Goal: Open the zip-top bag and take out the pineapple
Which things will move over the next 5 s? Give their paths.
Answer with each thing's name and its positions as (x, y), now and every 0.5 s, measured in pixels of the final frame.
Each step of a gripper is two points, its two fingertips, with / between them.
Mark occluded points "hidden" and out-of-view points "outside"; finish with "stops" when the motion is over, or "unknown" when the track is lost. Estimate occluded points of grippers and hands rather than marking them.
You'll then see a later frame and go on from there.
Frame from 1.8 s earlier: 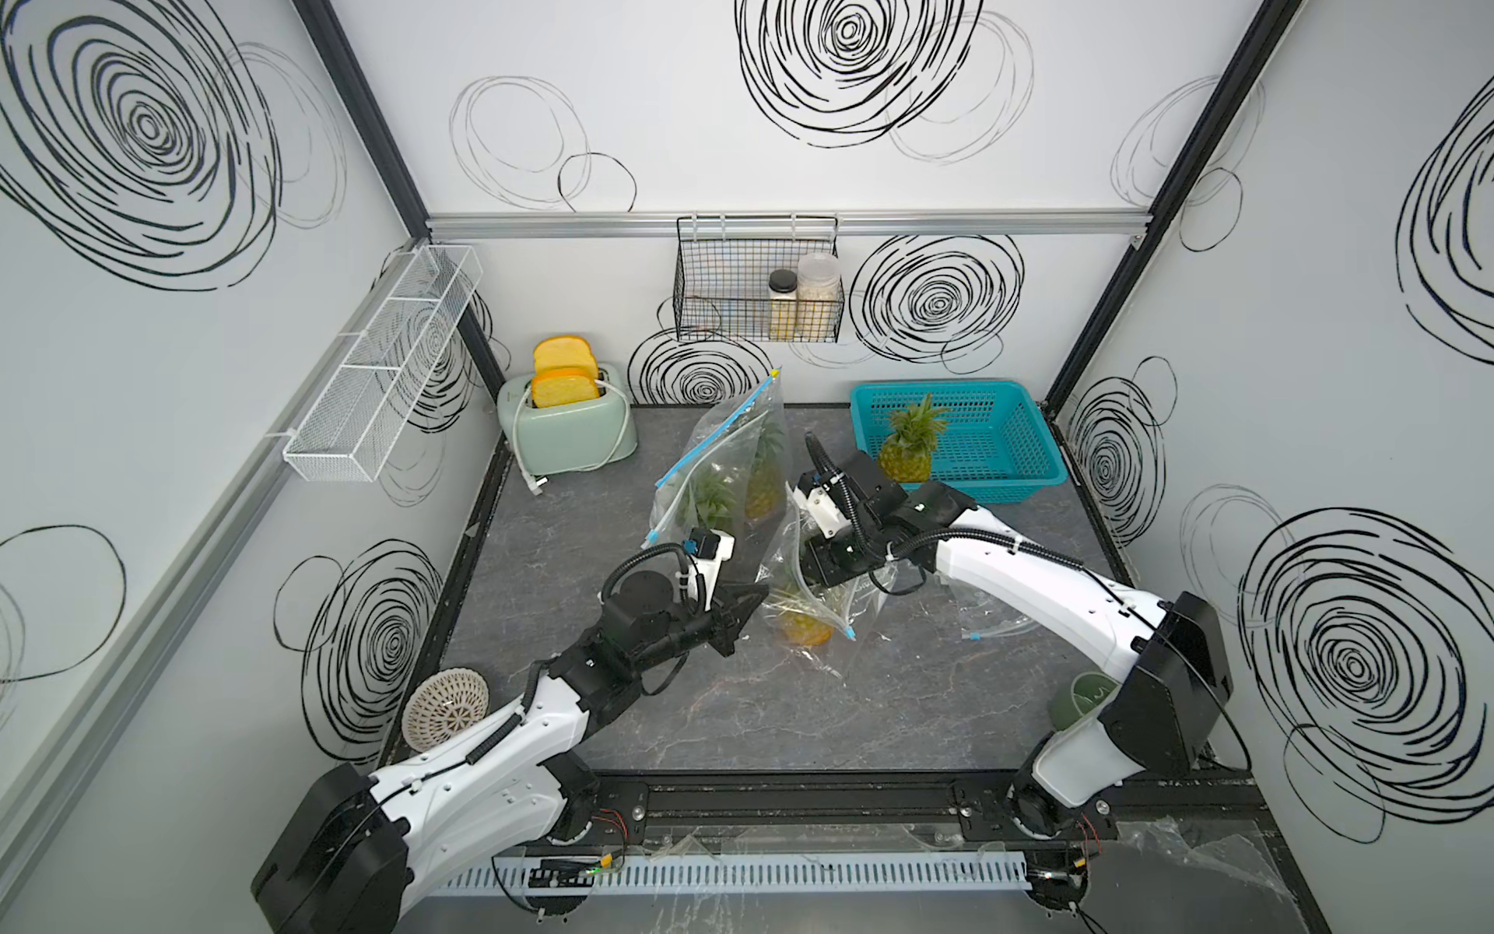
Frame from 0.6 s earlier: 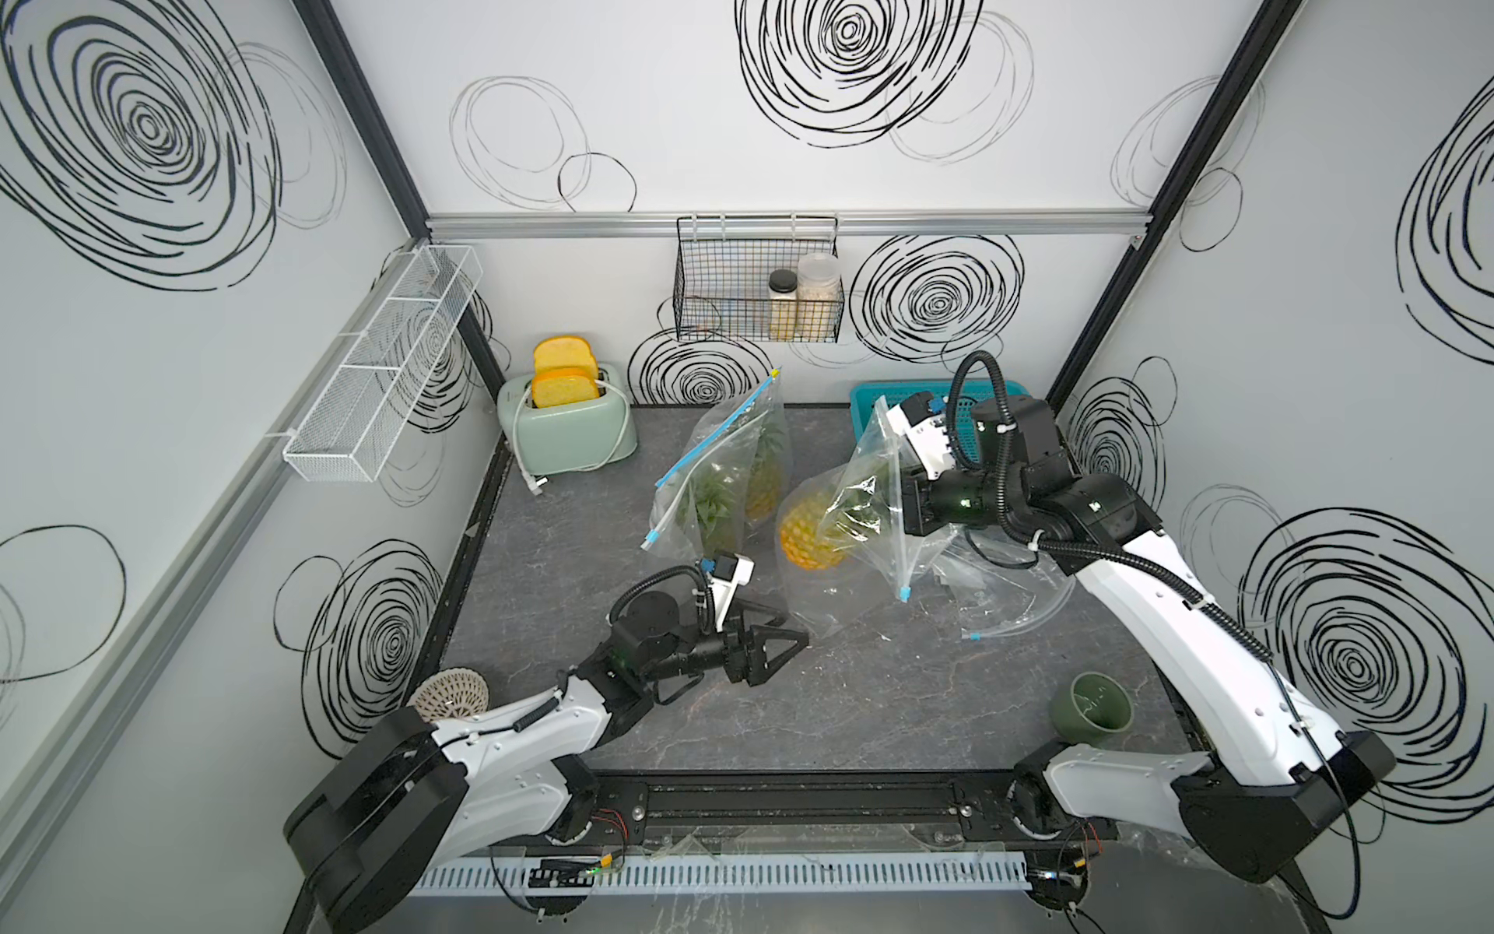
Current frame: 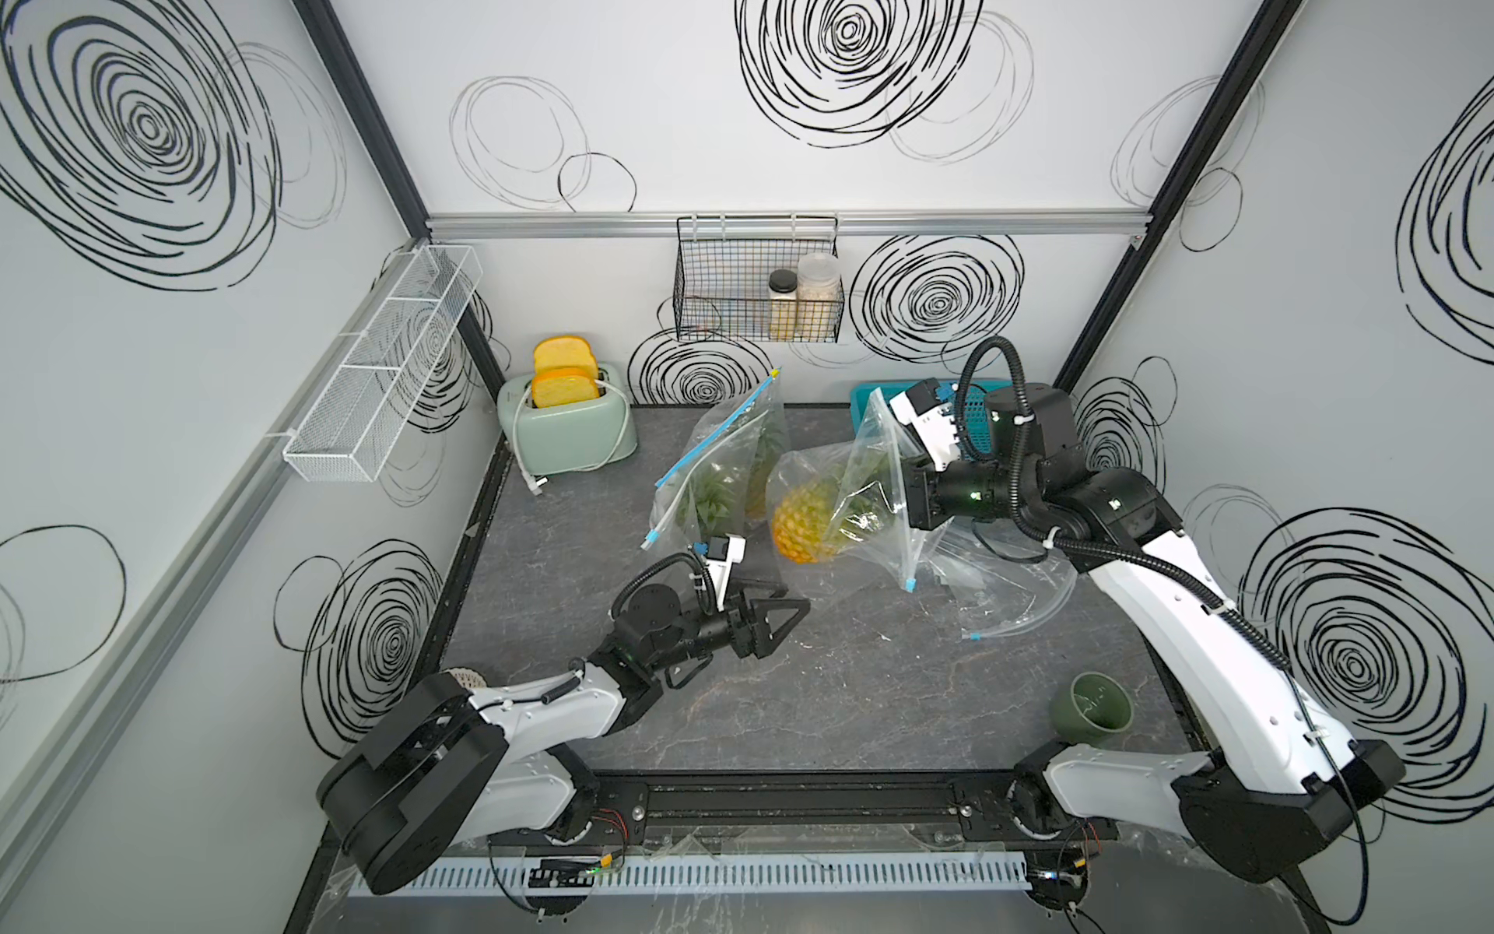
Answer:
pineapple: (829, 516) (817, 518) (811, 518) (829, 535) (848, 551) (860, 559) (868, 585) (876, 601) (904, 570) (929, 519) (950, 485)
clear zip-top bag: (852, 502) (839, 504) (825, 506) (799, 524) (781, 541) (769, 556) (768, 576) (756, 575) (750, 568) (772, 558) (802, 546)
clear zip-top bag: (707, 486) (706, 484) (705, 483) (688, 491) (671, 496) (668, 499) (674, 502) stops
robot's left gripper: (786, 589)/(808, 606) (777, 569)/(802, 585) (796, 570)/(796, 570) (742, 564)/(742, 564) (700, 562)/(701, 562) (682, 577)/(682, 576) (678, 577)/(678, 576) (649, 569)/(649, 568) (643, 590)/(643, 590) (690, 612)/(691, 611) (713, 605)/(739, 593)
robot's right gripper: (861, 487)/(866, 485) (850, 492)/(855, 488) (848, 491)/(853, 488) (857, 505)/(863, 502) (886, 525)/(892, 521) (893, 528)/(899, 524) (893, 550)/(899, 546) (896, 571)/(902, 567) (916, 548)/(924, 544) (943, 498)/(952, 496) (966, 467)/(976, 465)

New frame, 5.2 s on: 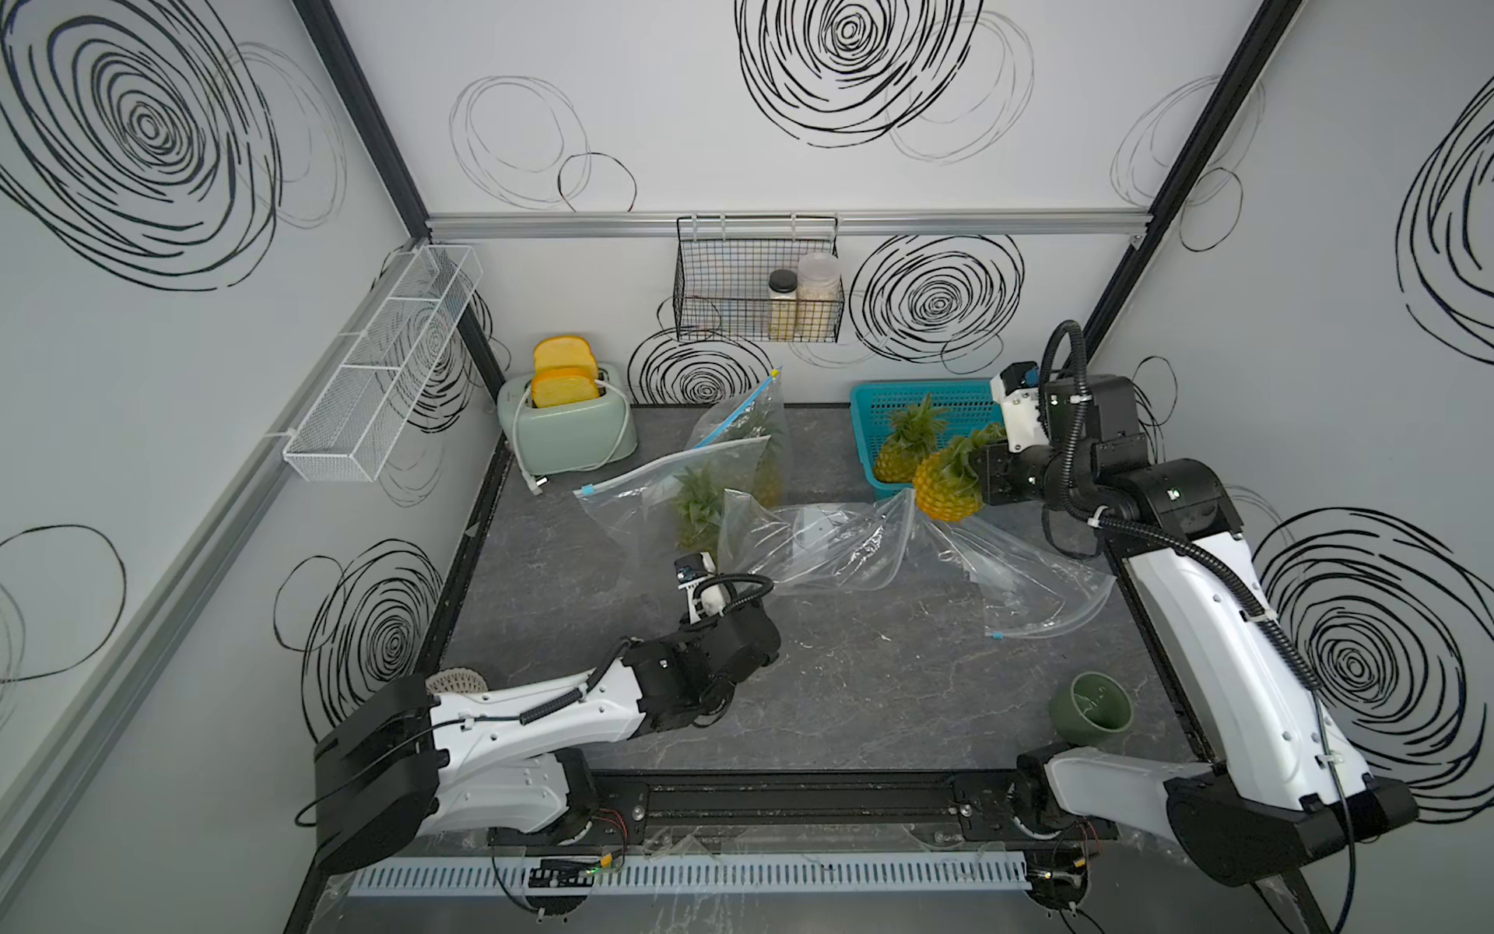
pineapple: (957, 476) (973, 462) (990, 447) (1006, 432) (1005, 433) (1005, 434) (1004, 434) (987, 434) (972, 439) (961, 447) (956, 451)
clear zip-top bag: (815, 542) (822, 546) (830, 550) (838, 553) (834, 570) (830, 586) (826, 602) stops
robot's left gripper: (720, 604)/(758, 592) (728, 610)/(735, 608) (705, 611)/(741, 600) (730, 597)/(778, 591) (731, 590)/(780, 584) (722, 589)/(778, 577) (710, 575)/(768, 563) (701, 573)/(760, 561) (694, 576)/(751, 563) stops
robot's right gripper: (973, 459)/(982, 458) (984, 442)/(993, 441) (994, 429)/(1004, 428) (1023, 412)/(1033, 412) (1041, 407)/(1051, 408) (1028, 407)/(1037, 408) (1018, 409)/(1027, 410) (1001, 401)/(1009, 402) (983, 414)/(991, 415) (972, 421)/(980, 422) (967, 427)/(975, 428)

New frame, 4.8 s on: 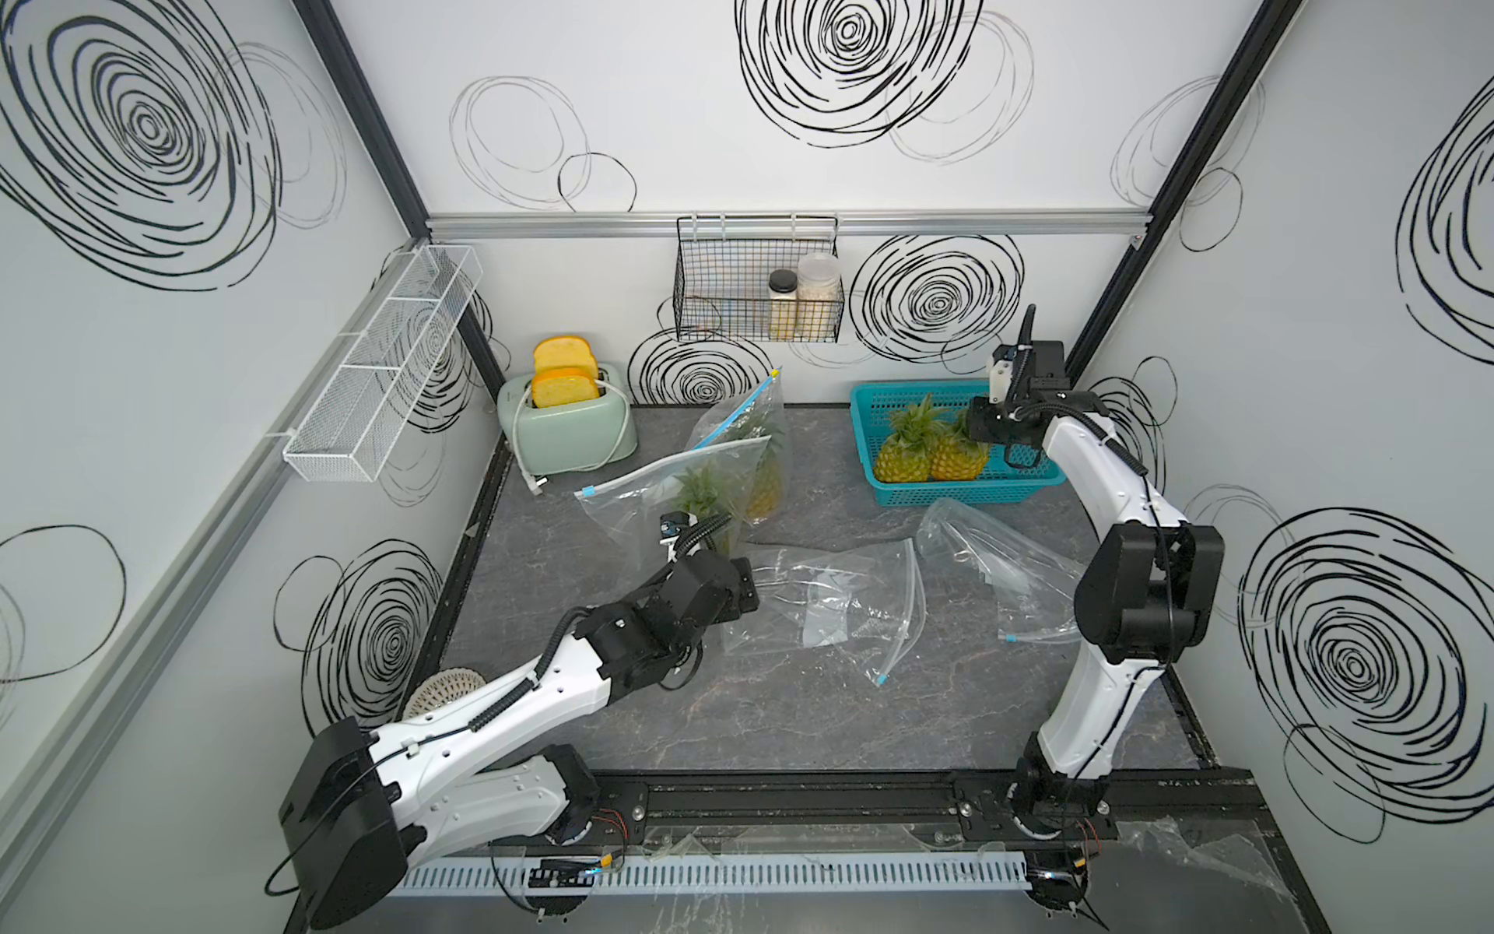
clear zip-top bag: (682, 507) (682, 507) (682, 507) (683, 507) (686, 507) (687, 507) (688, 508) (690, 507) (692, 496) (700, 480) (713, 476)
robot's left gripper: (690, 579)/(747, 566) (688, 579)/(746, 566) (688, 578)/(745, 564) (673, 562)/(732, 551) (667, 456)/(731, 465) (681, 436)/(741, 468) (663, 455)/(716, 486) (674, 482)/(714, 508) (681, 473)/(681, 473) (672, 427)/(673, 427) (685, 436)/(686, 437)
robot's right gripper: (971, 422)/(979, 423) (966, 425)/(974, 425) (956, 412)/(980, 415) (974, 383)/(1006, 387) (891, 471)/(928, 465) (877, 534)/(914, 526) (869, 581)/(908, 572) (871, 600)/(911, 593) (862, 607)/(899, 598) (877, 617)/(919, 610) (874, 635)/(901, 634)

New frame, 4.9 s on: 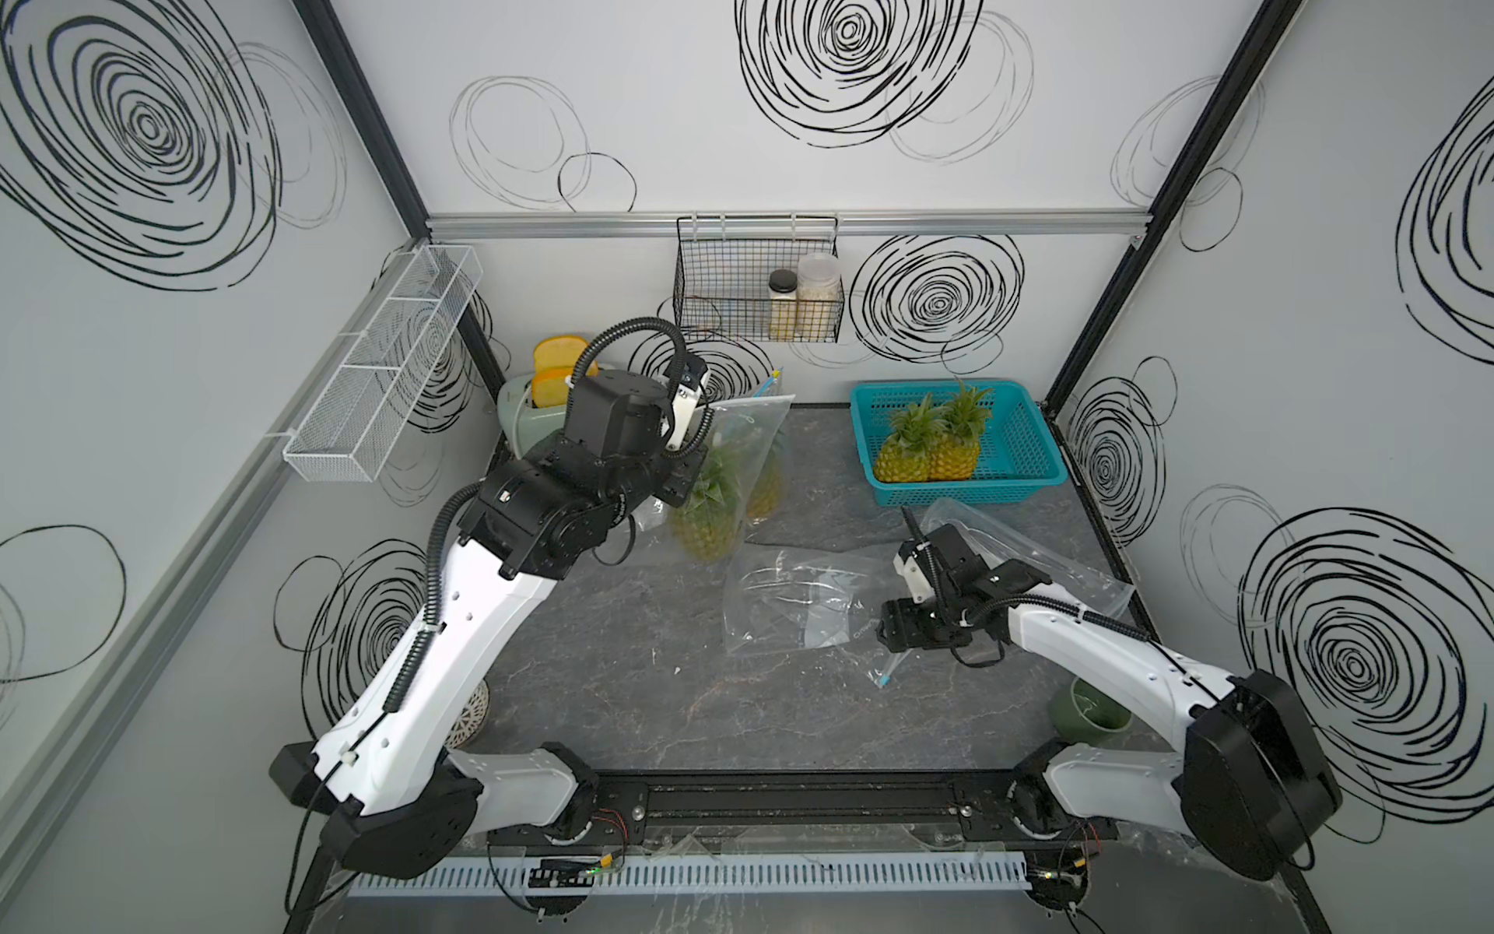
clear zip-top bag: (824, 602) (742, 587) (676, 574) stops
pineapple: (705, 502) (705, 509) (714, 524) (759, 574) (803, 625) stops
clear zip-top bag: (712, 474) (715, 483) (725, 502) (766, 558) (807, 614) (815, 622) (812, 620) (805, 622) stops
robot's left gripper: (683, 433)/(684, 434) (680, 427)/(681, 427) (690, 449)/(691, 449) (770, 553)/(771, 553) (804, 588)/(805, 589) (789, 556)/(825, 589) (756, 512)/(798, 546) (621, 539)/(667, 547) (594, 564)/(638, 563) stops
robot's right gripper: (879, 638)/(918, 635) (801, 597)/(810, 596) (776, 571)/(803, 567) (874, 510)/(908, 509) (884, 516)/(919, 513) (885, 508)/(920, 502) (843, 509)/(876, 486) (749, 589)/(766, 541) (702, 626)/(711, 578) (698, 639)/(704, 601) (696, 668)/(696, 620)

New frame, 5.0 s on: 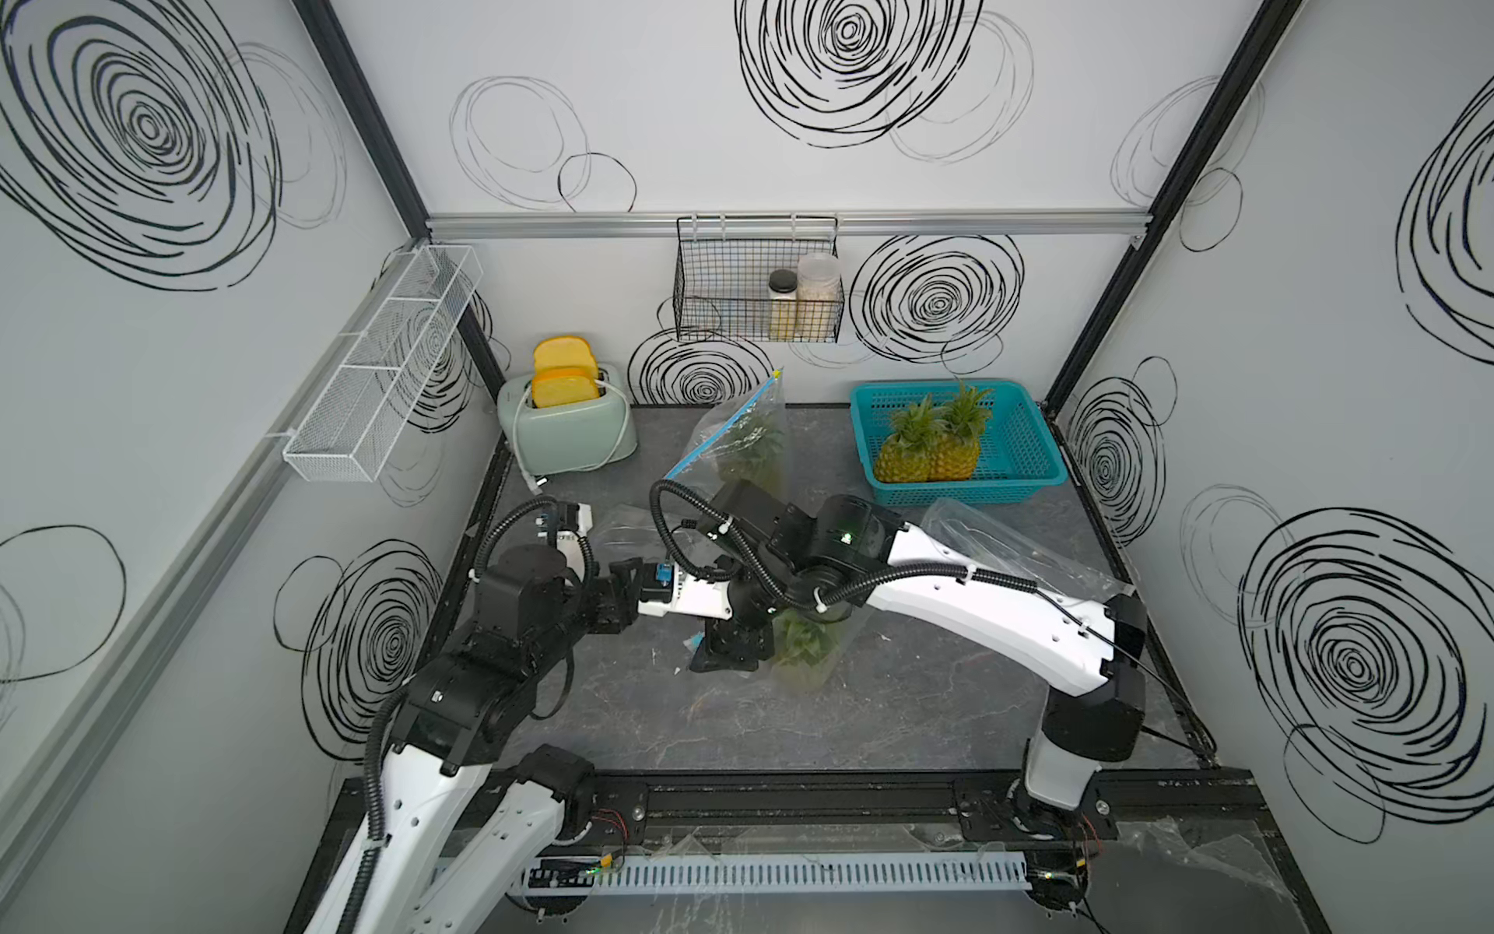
robot's left gripper: (600, 566)/(642, 565) (599, 568)/(641, 566) (601, 566)/(642, 564) (603, 569)/(644, 566) (601, 569)/(642, 566) (641, 567)/(674, 570) (691, 551)/(715, 568) (719, 549)/(737, 567) (735, 545)/(738, 549) (728, 544)/(728, 545) (718, 538)/(718, 539)
robot's right gripper: (696, 668)/(696, 620) (695, 666)/(696, 619) (703, 656)/(705, 609) (709, 676)/(710, 628) (715, 654)/(716, 644) (740, 571)/(741, 567) (744, 555)/(745, 552) (747, 533)/(748, 530) (744, 538)/(745, 535) (746, 536)/(747, 533) (776, 540)/(777, 537)

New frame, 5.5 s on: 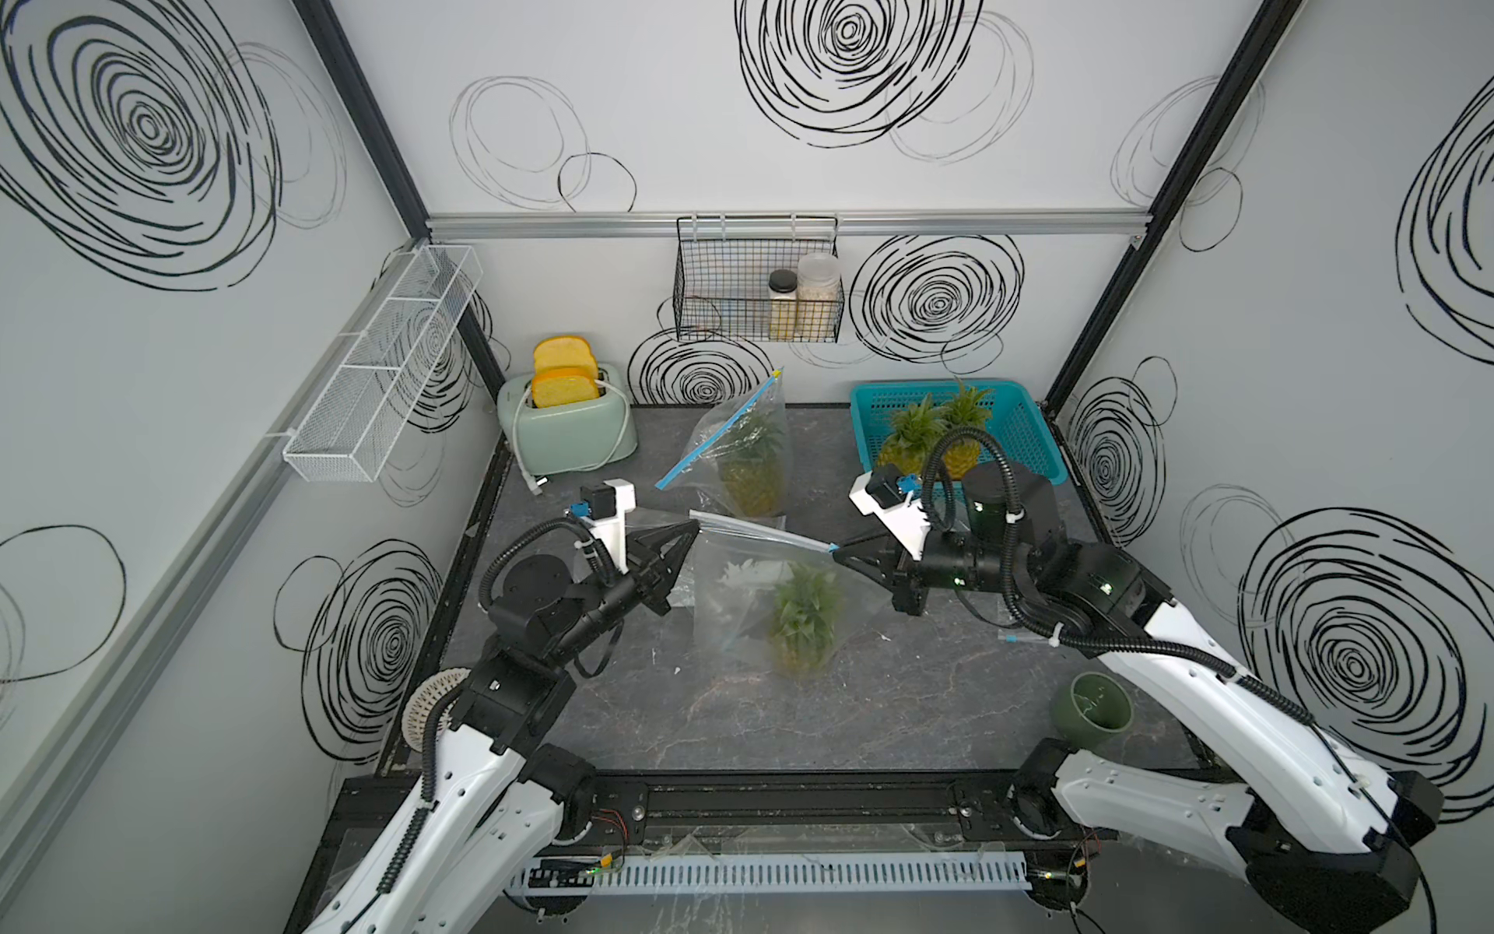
pineapple: (801, 619) (775, 612) (769, 609) (761, 609) (755, 612) (757, 612) (760, 608) (771, 599) (789, 595) stops
clear zip-top bag: (784, 598) (766, 581) (754, 576) (745, 567) (743, 562) (750, 569) (759, 571) (765, 574) (777, 586) (777, 567) (782, 581)
robot's left gripper: (693, 522)/(693, 523) (667, 490)/(668, 490) (664, 487)/(664, 487) (685, 465)/(686, 465) (677, 435)/(709, 440) (683, 515)/(721, 526) (724, 558)/(759, 569) (735, 565)/(736, 565) (711, 573)/(712, 573) (728, 569)/(729, 570) (713, 558)/(714, 558)
robot's right gripper: (838, 552)/(839, 549) (859, 562)/(861, 560) (854, 584)/(855, 581) (796, 633)/(796, 630) (789, 619)/(799, 587) (840, 535)/(863, 512) (776, 572)/(790, 553) (780, 570)/(780, 570) (836, 568)/(836, 568) (830, 559)/(833, 556) (857, 546)/(857, 546)

